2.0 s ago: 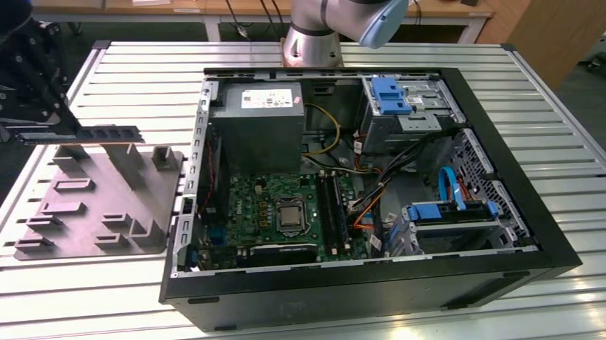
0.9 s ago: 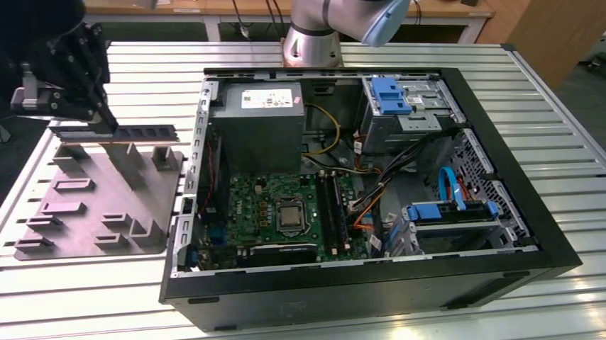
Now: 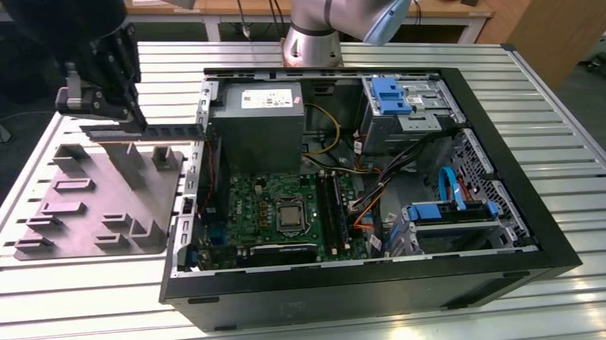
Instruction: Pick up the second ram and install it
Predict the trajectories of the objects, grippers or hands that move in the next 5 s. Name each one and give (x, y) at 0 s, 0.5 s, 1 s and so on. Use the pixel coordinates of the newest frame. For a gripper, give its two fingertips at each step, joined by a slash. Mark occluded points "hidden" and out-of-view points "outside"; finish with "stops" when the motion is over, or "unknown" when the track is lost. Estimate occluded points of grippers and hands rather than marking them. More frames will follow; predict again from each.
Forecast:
blue RAM stick: (144, 133) (161, 132) (177, 131) (194, 131) (211, 130) (228, 129) (245, 128) (261, 127) (278, 129) (289, 134) (294, 136)
gripper: (140, 137)/(139, 138) (156, 136)/(156, 137) (175, 135)/(174, 136) (190, 134)/(190, 135) (208, 134)/(208, 134) (226, 133)/(226, 134) (243, 132)/(243, 133) (259, 132)/(259, 132) (276, 132)/(276, 133) (286, 136)/(286, 137) (292, 139)/(292, 140)

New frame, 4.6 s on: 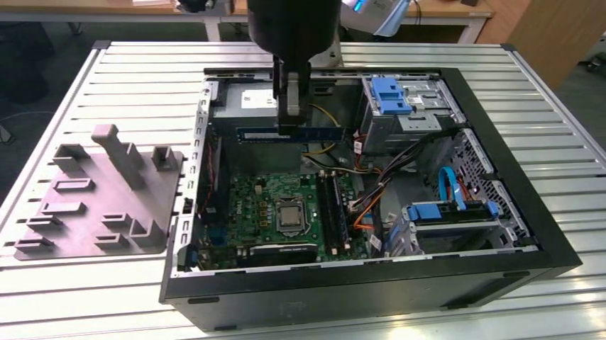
blue RAM stick: (291, 135) (294, 137) (297, 139) (297, 141) (297, 143) (299, 146) (301, 149) (302, 151) (302, 154) stops
gripper: (287, 137)/(287, 138) (293, 140)/(293, 141) (293, 140)/(294, 141) (294, 143)/(294, 144) (294, 146)/(294, 147) (299, 148)/(299, 149) (300, 151)/(300, 152) (300, 154)/(300, 155) (299, 156)/(300, 157) stops

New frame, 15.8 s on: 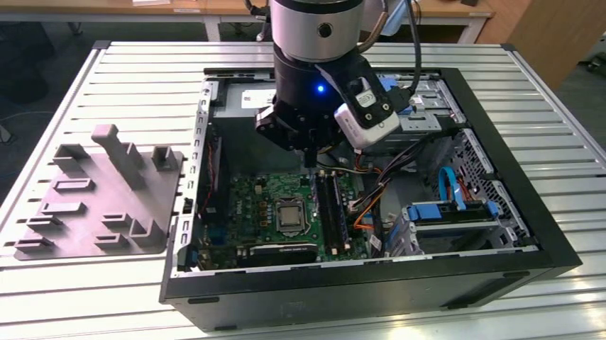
blue RAM stick: (312, 172) (312, 173) (312, 174) (311, 177) (311, 179) (313, 180) (315, 181) (317, 182) (319, 183) (325, 184) (329, 185)
gripper: (312, 167)/(311, 167) (312, 168)/(311, 168) (311, 170)/(311, 170) (311, 172)/(310, 172) (311, 175)/(310, 175) (311, 177)/(310, 177) (314, 177)/(313, 177) (316, 177)/(315, 178) (319, 178)/(318, 178) (324, 178)/(323, 178) (328, 178)/(327, 178)

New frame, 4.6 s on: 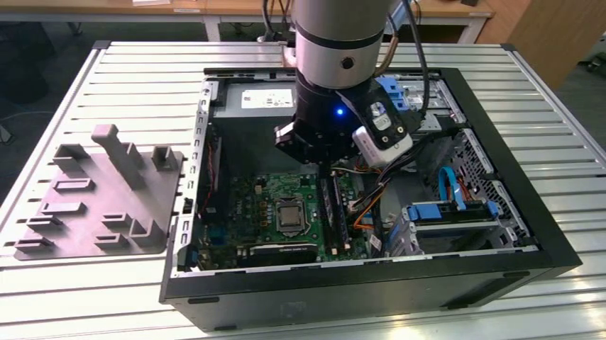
blue RAM stick: (326, 184) (330, 185) (332, 187) (332, 189) (332, 192) (331, 194) (330, 196) (330, 199) (329, 201) stops
gripper: (325, 178)/(324, 178) (329, 179)/(328, 179) (332, 181)/(331, 181) (332, 184)/(331, 184) (331, 187)/(330, 187) (331, 188)/(330, 188) (331, 190)/(330, 190) (329, 195)/(328, 195) (329, 197)/(328, 197) stops

